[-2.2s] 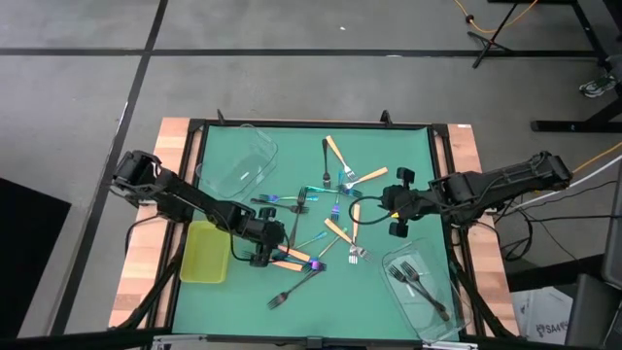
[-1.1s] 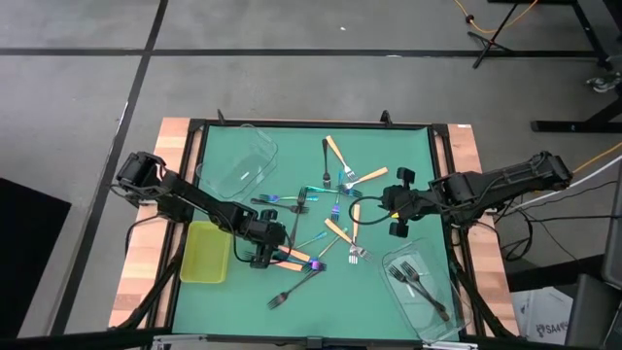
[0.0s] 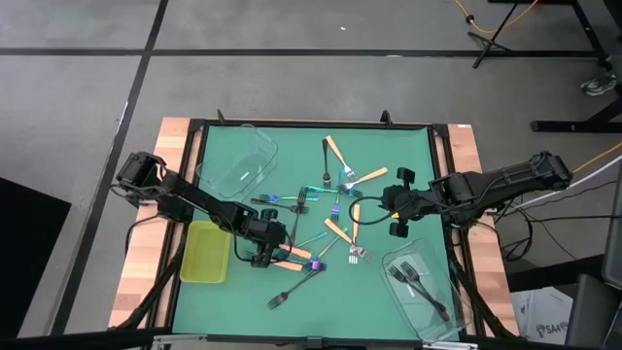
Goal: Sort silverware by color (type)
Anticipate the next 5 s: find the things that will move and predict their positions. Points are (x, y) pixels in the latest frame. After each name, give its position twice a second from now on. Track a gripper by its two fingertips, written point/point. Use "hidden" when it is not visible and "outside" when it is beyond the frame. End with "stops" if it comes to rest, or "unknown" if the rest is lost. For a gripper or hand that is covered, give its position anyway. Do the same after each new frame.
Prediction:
wooden-handled fork: (282, 247) (282, 240) (287, 210) (271, 171) (250, 159) (239, 160) (238, 164) stops
robot's left gripper: (277, 245)/(277, 248) (278, 240)/(278, 242) (284, 211)/(284, 213) (269, 173)/(270, 174) (247, 162)/(248, 164) (237, 164)/(237, 166) (236, 168)/(237, 169) (236, 170)/(236, 171) (236, 170)/(237, 171) (235, 170)/(237, 172) (237, 165)/(240, 168)

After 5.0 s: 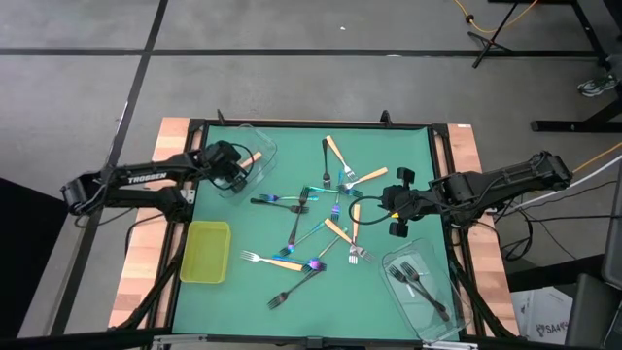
robot's left gripper: (237, 165)/(240, 168) (250, 142)/(253, 146) (272, 168)/(274, 173) (278, 207)/(277, 212) (280, 244)/(279, 249) (270, 258)/(269, 263) (269, 260)/(268, 265) (269, 259)/(268, 264) (270, 257)/(269, 262) stops

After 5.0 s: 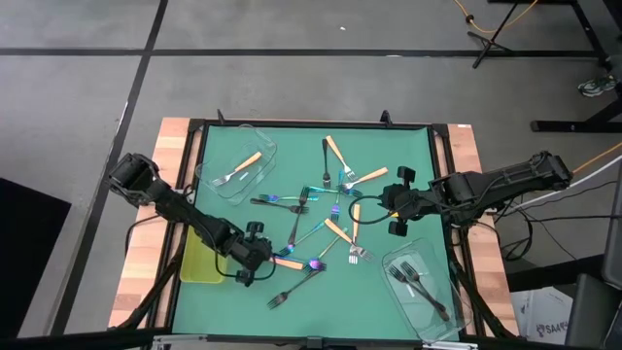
wooden-handled fork: (271, 261) (272, 259) (276, 260) (290, 259) (294, 238) (279, 203) (263, 168) (243, 151) (239, 149) (240, 147) (239, 155)
robot's left gripper: (266, 255)/(265, 260) (267, 257)/(266, 259) (268, 259)/(268, 260) (283, 262)/(283, 263) (300, 242)/(300, 243) (290, 211)/(290, 212) (256, 172)/(256, 173) (235, 153)/(236, 154) (231, 156)/(231, 157) (234, 152)/(235, 152) (235, 160)/(236, 161)

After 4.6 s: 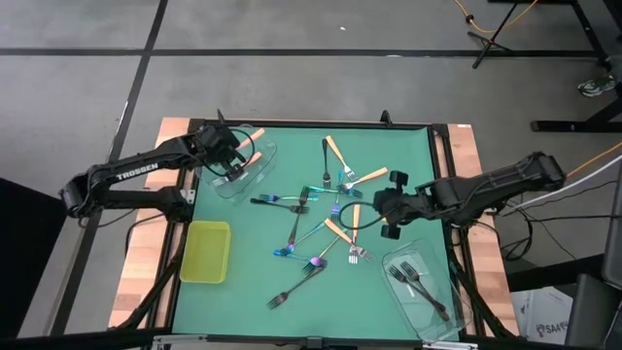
wooden-handled fork: (240, 147) (239, 157) (236, 164) (236, 166) stops
robot's left gripper: (234, 152)/(235, 153) (235, 162)/(235, 163) (232, 169)/(233, 169) (232, 175)/(233, 176) (232, 174)/(233, 176) (231, 174)/(234, 177) (230, 172)/(234, 177) (233, 170)/(237, 175) (233, 164)/(237, 168) (234, 157)/(238, 162) (246, 148)/(250, 153)

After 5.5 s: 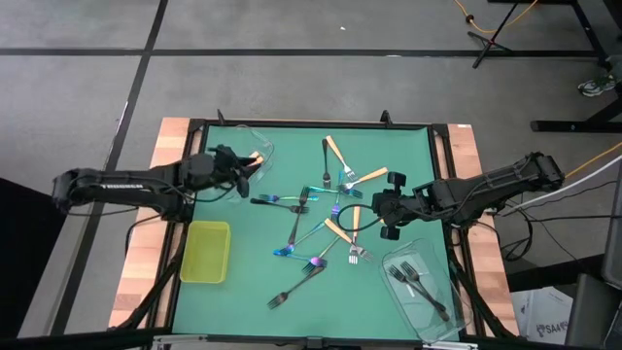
black fork: (297, 216) (297, 216) (297, 216) (297, 216) (297, 216) (297, 216) (297, 216) (300, 218) (305, 219) (312, 213) (327, 200)
robot's left gripper: (258, 160)/(262, 165) (279, 173)/(282, 179) (302, 184)/(305, 190) (303, 205)/(307, 210) (297, 216)/(301, 221) (296, 217)/(300, 222) (296, 218)/(300, 223) (296, 219)/(298, 221) (297, 220)/(298, 220) (303, 217)/(304, 218) (319, 201)/(320, 201)

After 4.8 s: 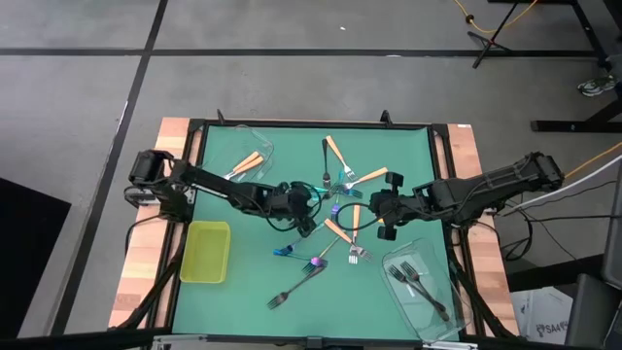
black fork: (322, 205) (335, 192) (341, 193) (340, 202) (339, 205) stops
robot's left gripper: (312, 208)/(313, 209) (333, 194)/(333, 195) (341, 193)/(341, 194) (343, 199)/(343, 200) (344, 201)/(344, 202) (344, 201)/(345, 202) (344, 201)/(345, 202) (344, 201)/(345, 202) (344, 201)/(344, 202) (344, 199)/(345, 204) (342, 203)/(343, 210)
robot's right gripper: (370, 208)/(371, 202) (361, 208)/(362, 202) (350, 201)/(351, 195) (351, 197)/(352, 191) (356, 205)/(355, 198) (349, 205)/(349, 198) (342, 205)/(342, 198) (342, 204)/(342, 199) (342, 202)/(342, 201) (342, 202)/(342, 202) (351, 199)/(351, 199)

